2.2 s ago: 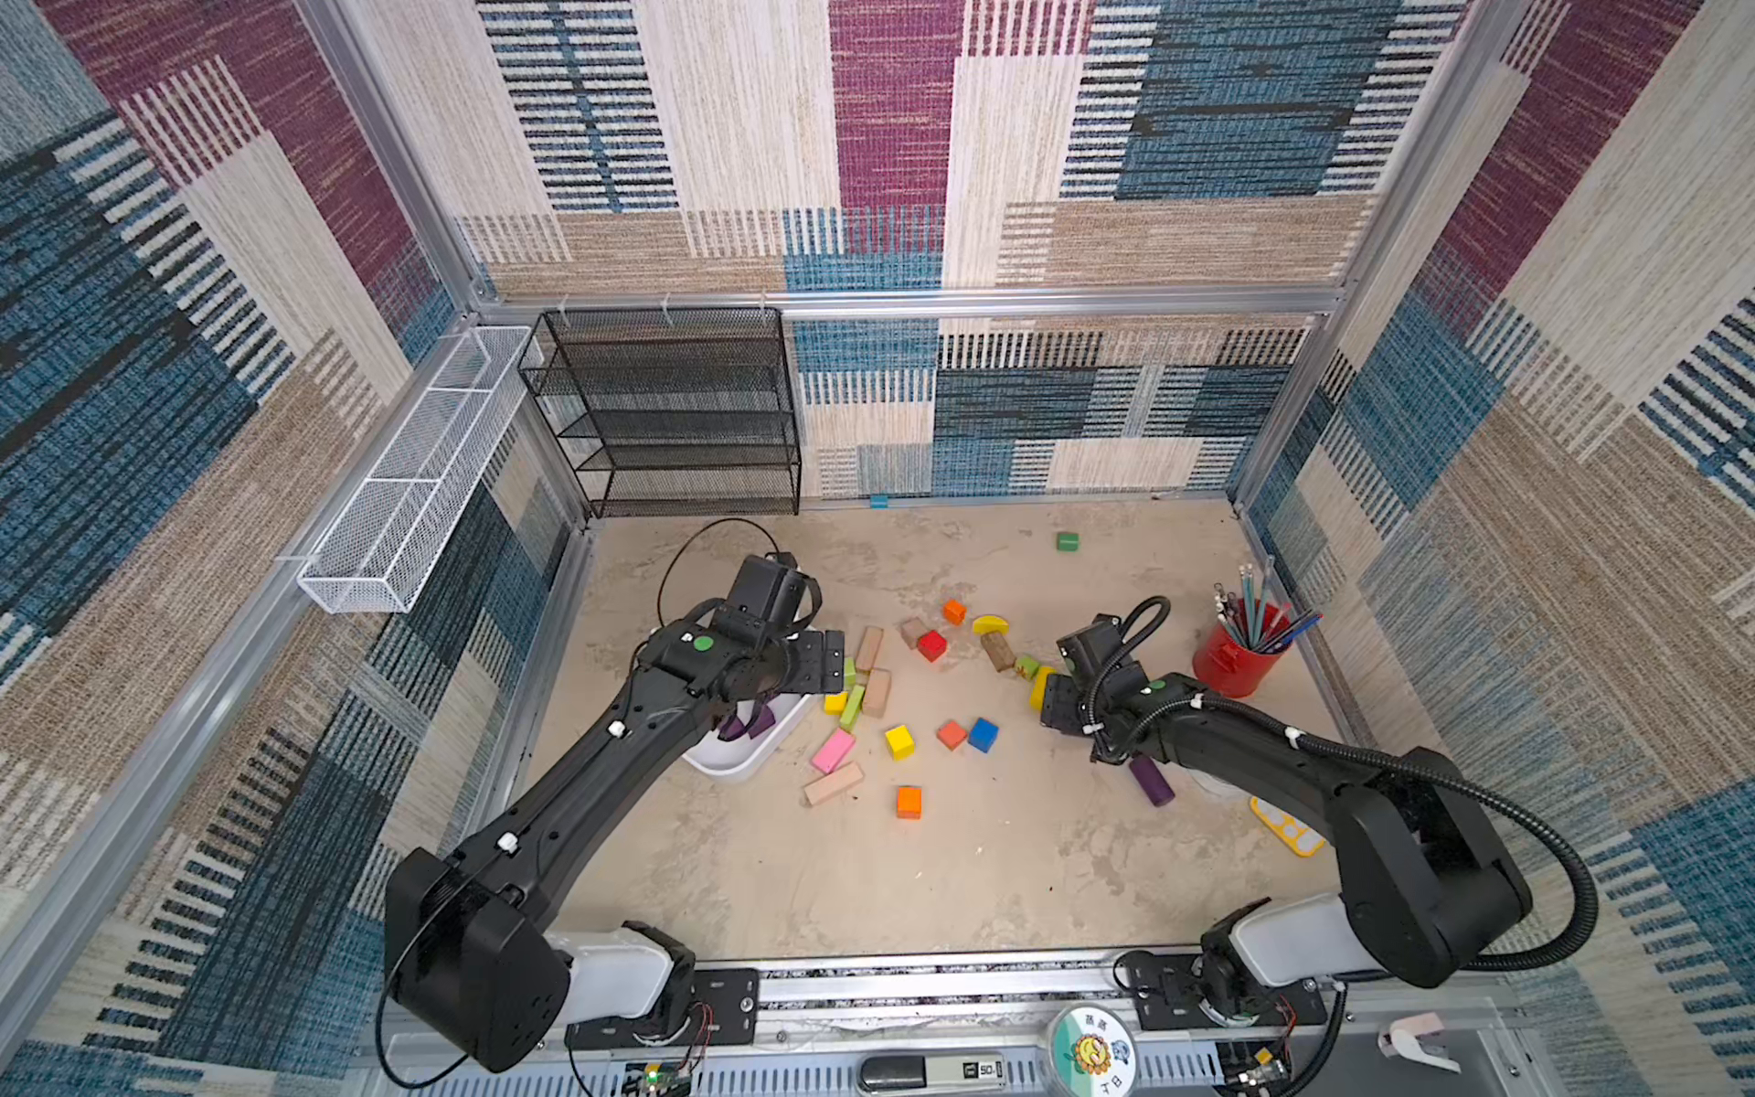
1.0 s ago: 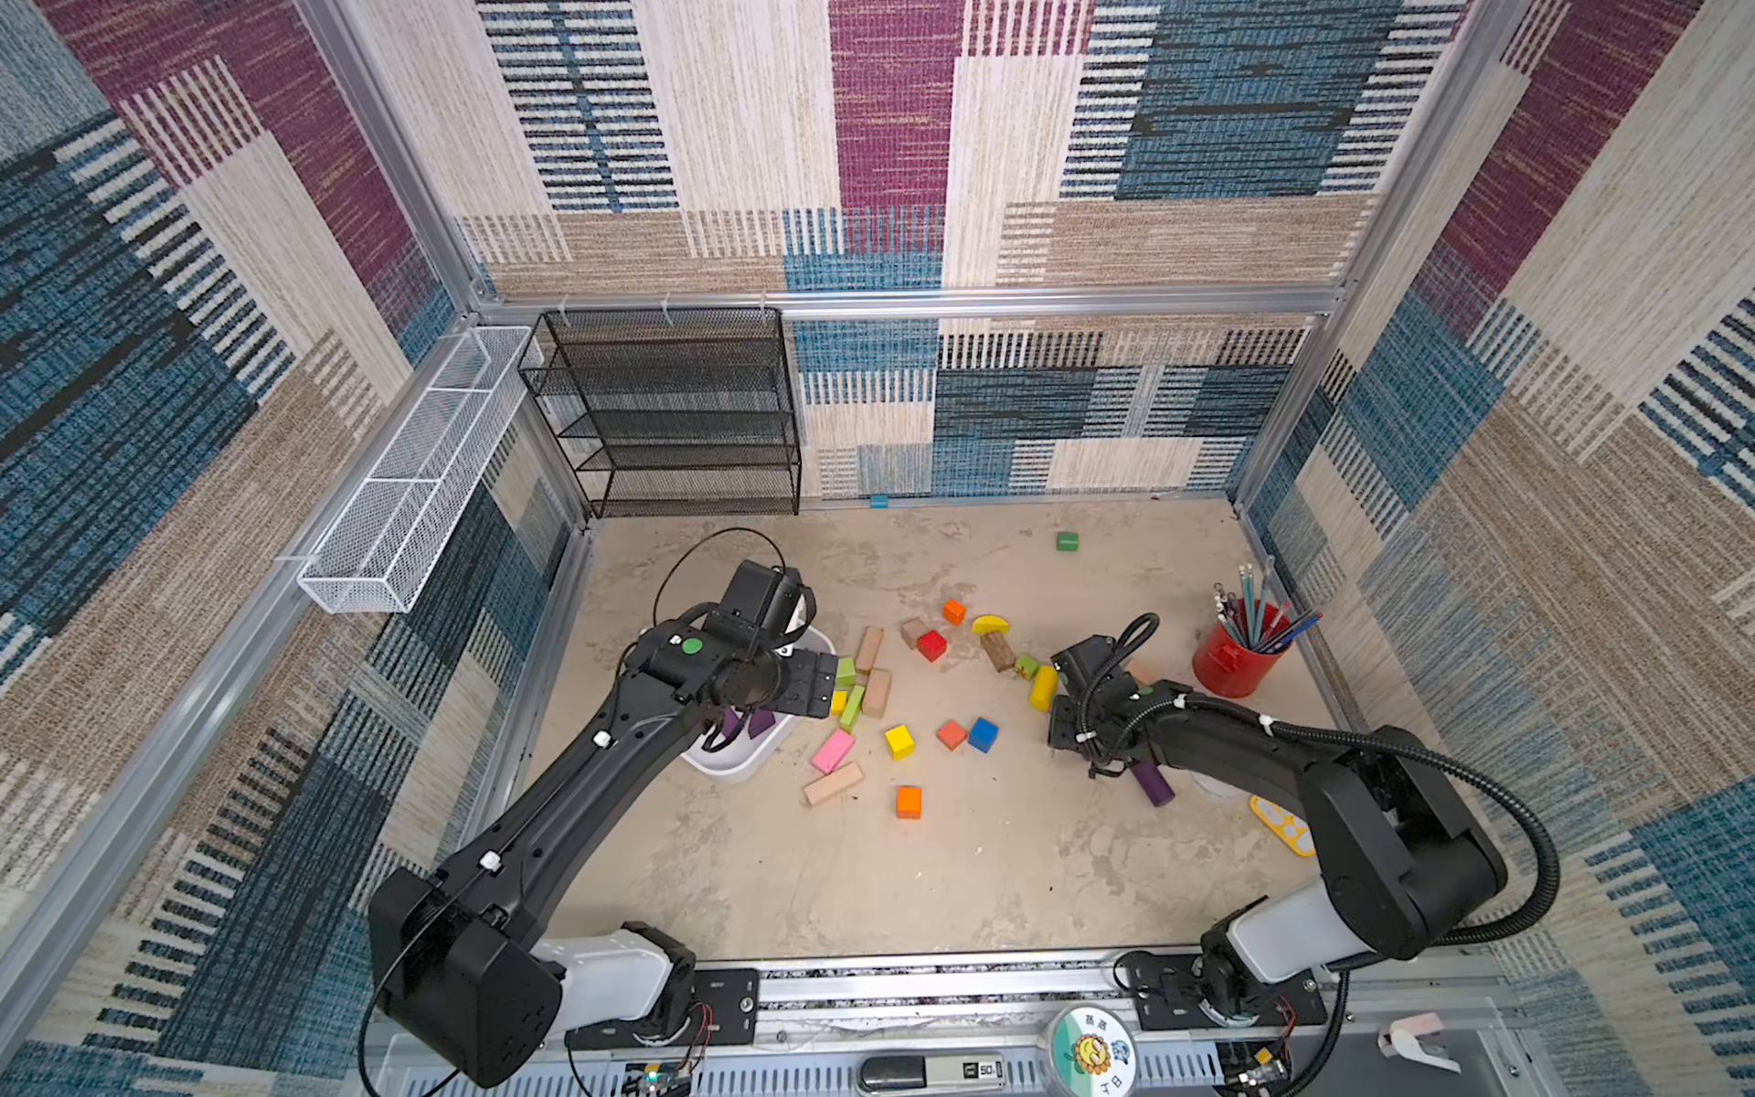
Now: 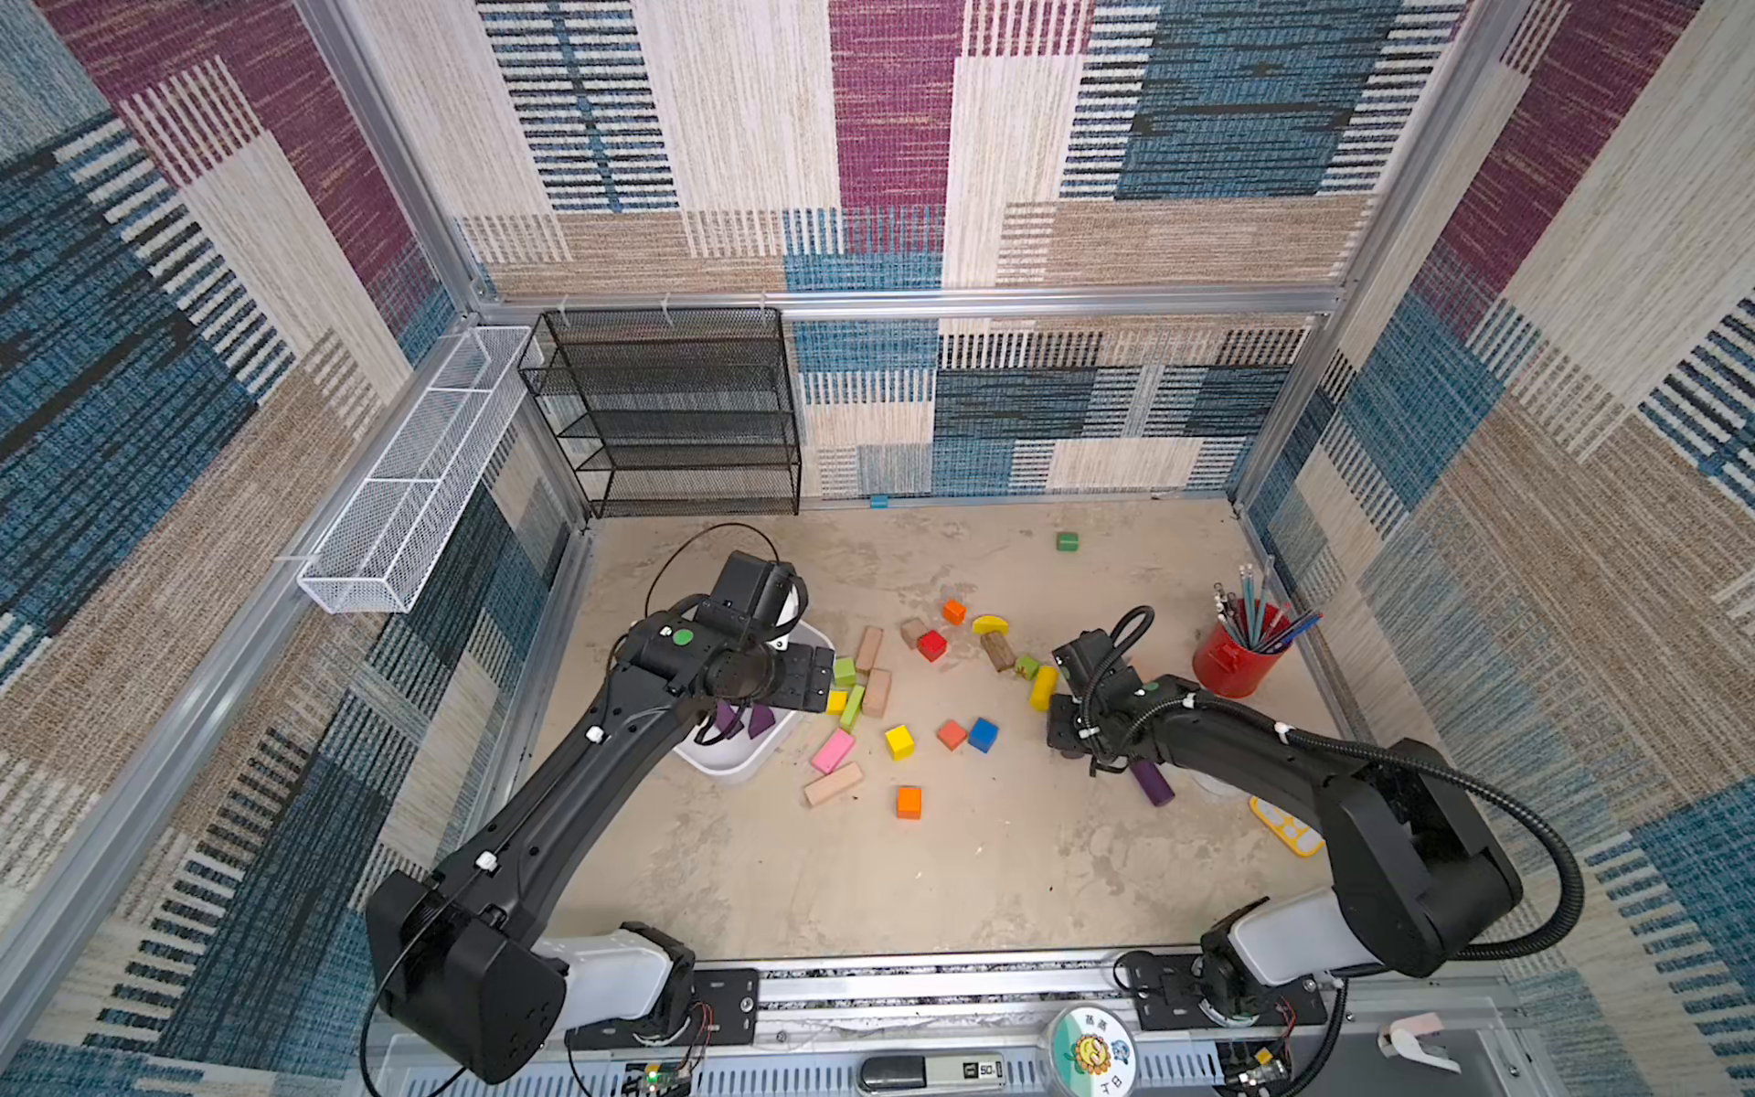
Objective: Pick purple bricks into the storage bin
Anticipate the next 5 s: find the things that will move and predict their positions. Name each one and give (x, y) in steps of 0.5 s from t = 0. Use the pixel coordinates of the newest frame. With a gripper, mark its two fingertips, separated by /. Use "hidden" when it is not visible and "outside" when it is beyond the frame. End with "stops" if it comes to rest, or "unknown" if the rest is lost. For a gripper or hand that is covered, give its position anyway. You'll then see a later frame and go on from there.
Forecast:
robot's left gripper: (754, 671)/(825, 681) (705, 691)/(773, 680) (651, 701)/(712, 666) (642, 705)/(699, 668) (644, 705)/(700, 667) (667, 699)/(722, 665) (772, 708)/(833, 703) (806, 724)/(867, 731) stops
robot's right gripper: (1057, 728)/(1076, 730) (972, 669)/(992, 669) (797, 638)/(817, 634) (753, 648)/(771, 644) (751, 652)/(783, 643) (848, 601)/(892, 592) (1027, 705)/(1074, 712) (1106, 747)/(1154, 768) (1129, 753)/(1174, 786) (1131, 753)/(1173, 794) (1129, 759)/(1171, 800)

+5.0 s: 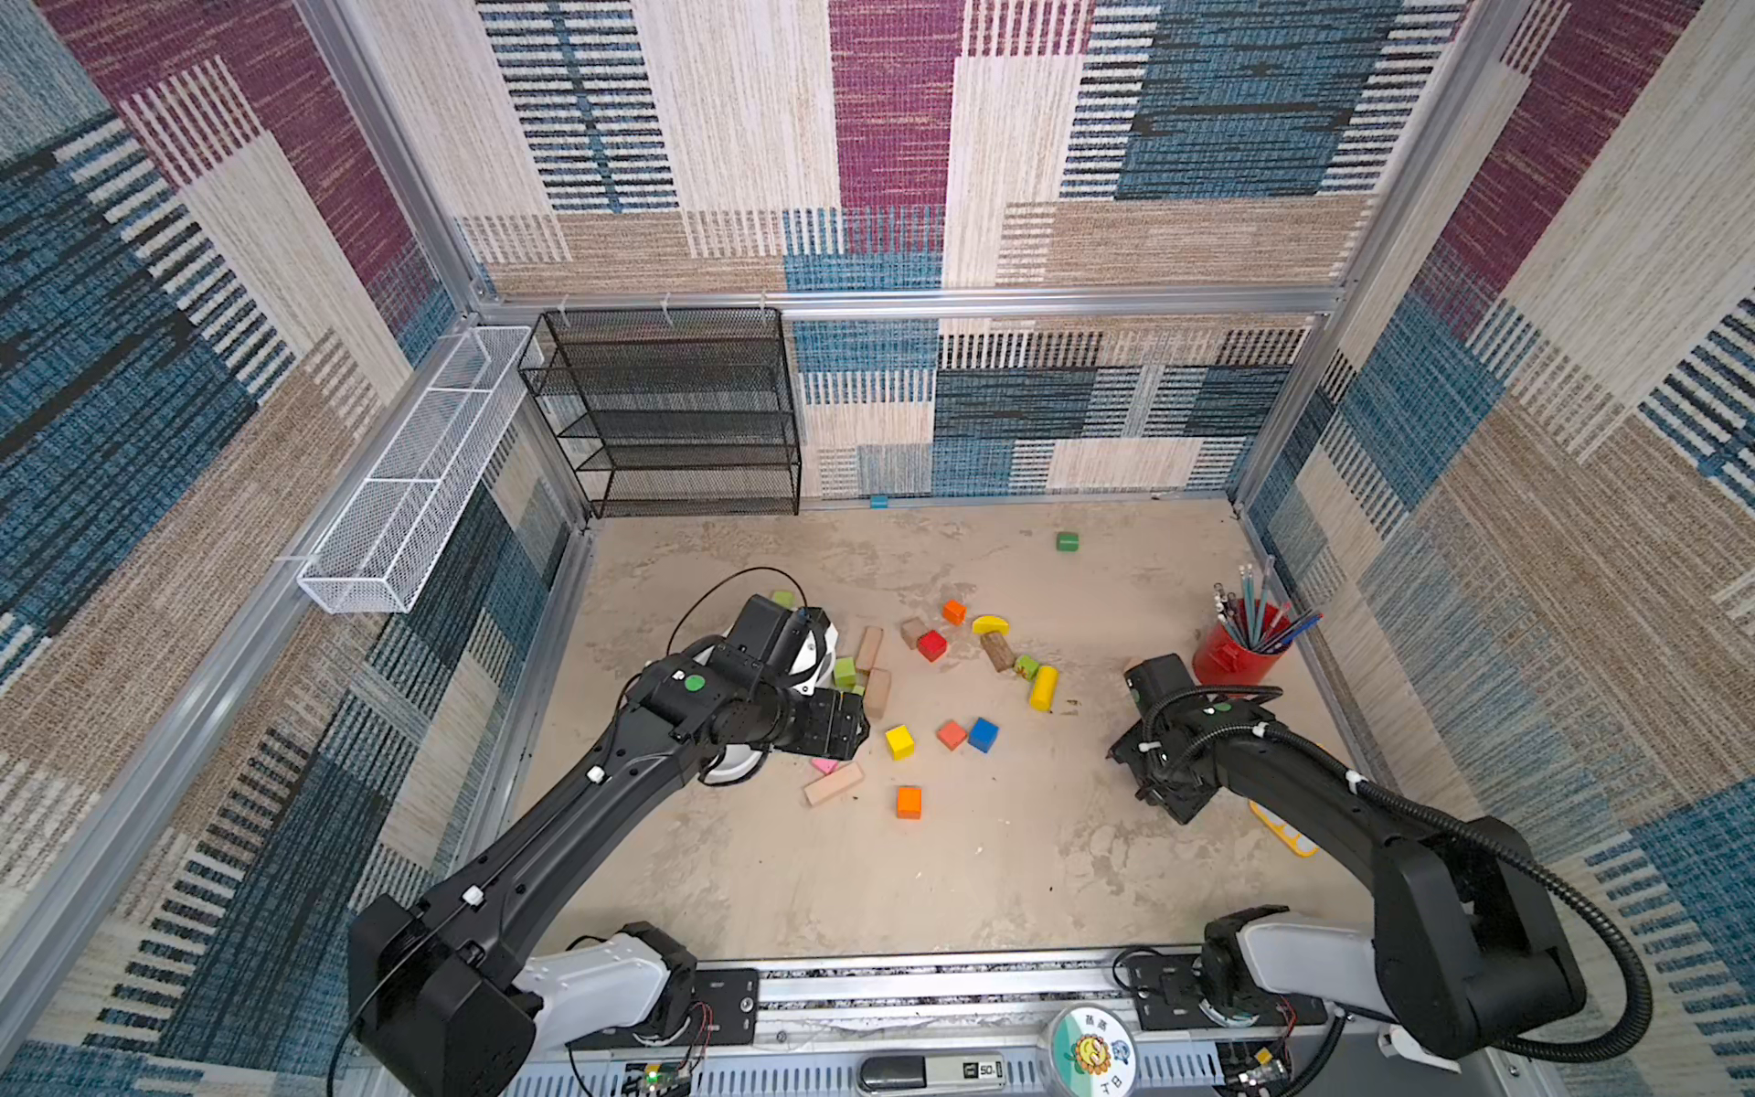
robot's left gripper: (807, 724)/(867, 732) (807, 724)/(867, 732) (807, 725)/(868, 733) (808, 726)/(868, 734) (803, 725)/(864, 732) (733, 702)/(792, 687) (659, 702)/(712, 666) (654, 704)/(705, 665) (657, 702)/(707, 663) (719, 691)/(776, 668) (865, 703)/(924, 710)
robot's right gripper: (1129, 759)/(1171, 800) (1126, 758)/(1169, 801) (1126, 758)/(1165, 794) (1098, 753)/(1140, 781) (1025, 730)/(1070, 747) (923, 666)/(967, 678) (802, 621)/(846, 627) (759, 643)/(803, 644) (756, 617)/(817, 617) (922, 605)/(984, 615) (1052, 664)/(1114, 685)

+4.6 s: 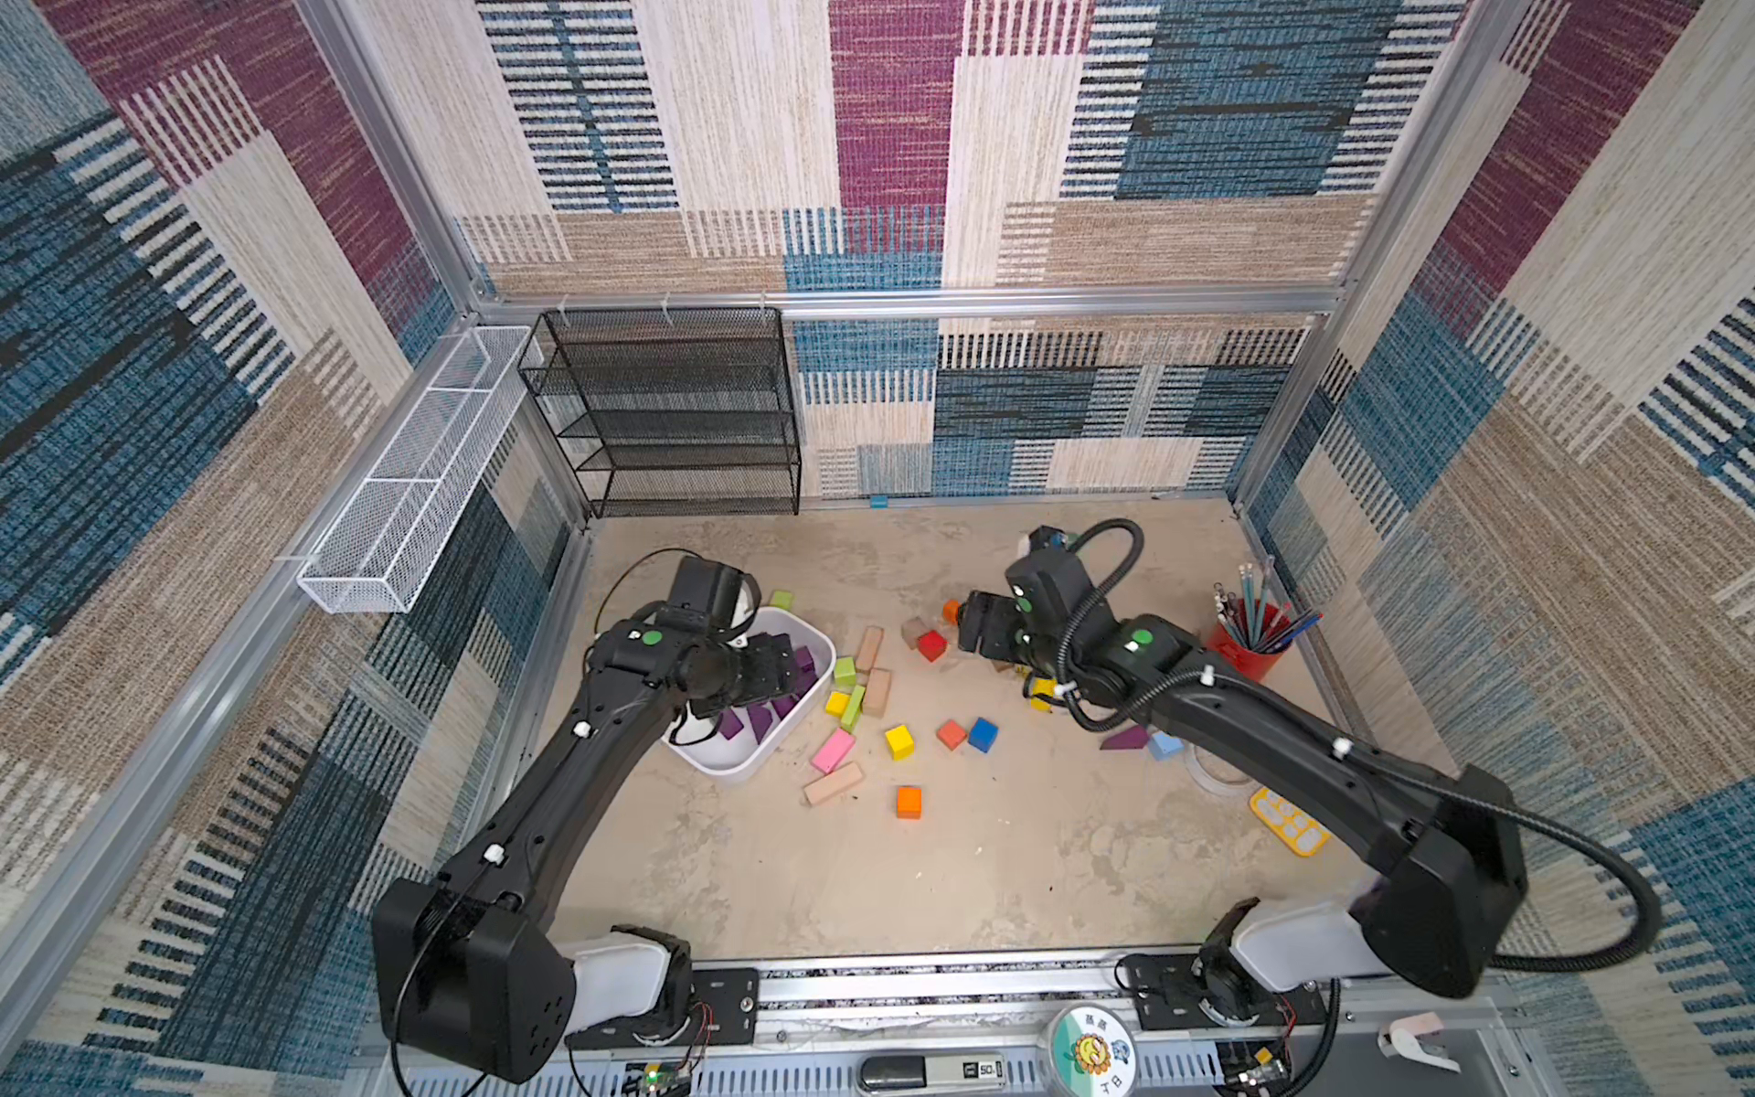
robot's left gripper: (742, 691)/(800, 674) (894, 707)/(953, 719) (975, 733)/(1027, 763) (1065, 718)/(1103, 760) (1104, 715)/(1133, 761) (1123, 718)/(1146, 758) (1123, 728)/(1139, 756) (1127, 737)/(1135, 751) (1095, 695)/(1106, 708) (948, 661)/(962, 669) (787, 654)/(803, 654)
robot's right gripper: (960, 613)/(1022, 626) (1061, 667)/(1123, 691) (1118, 665)/(1176, 700) (1153, 594)/(1211, 634) (1131, 529)/(1189, 562) (1114, 522)/(1170, 548) (1115, 531)/(1171, 555) (1118, 529)/(1176, 552) (1116, 527)/(1178, 546) (1086, 555)/(1146, 567) (1036, 592)/(1088, 595)

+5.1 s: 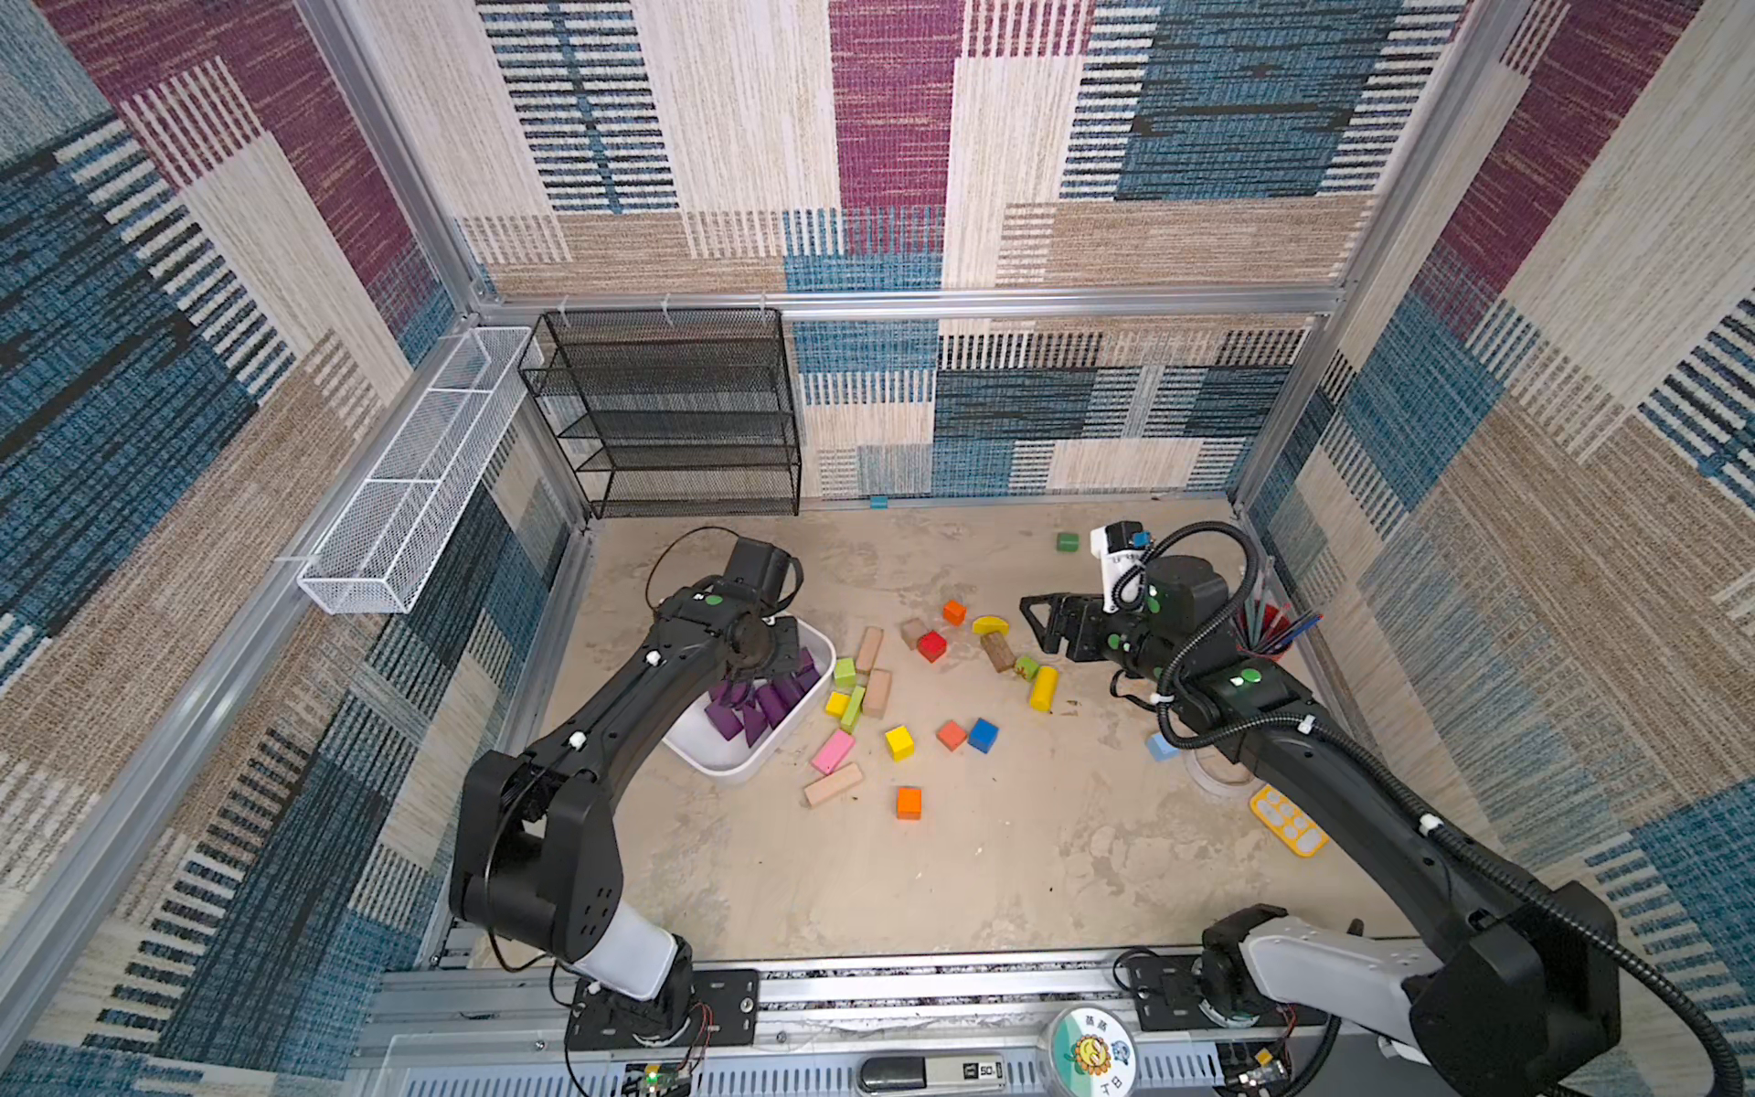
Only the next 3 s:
robot's left gripper: (764, 659)/(780, 657) (722, 684)/(737, 678) (681, 659)/(736, 638) (649, 659)/(726, 640) (656, 691)/(730, 682) (676, 660)/(746, 662) (668, 661)/(735, 662)
robot's right gripper: (1020, 604)/(1072, 603) (1005, 645)/(1058, 640) (1024, 619)/(1084, 616) (1050, 623)/(1120, 612) (1087, 669)/(1162, 660) (1086, 662)/(1159, 651) (1118, 656)/(1190, 650)

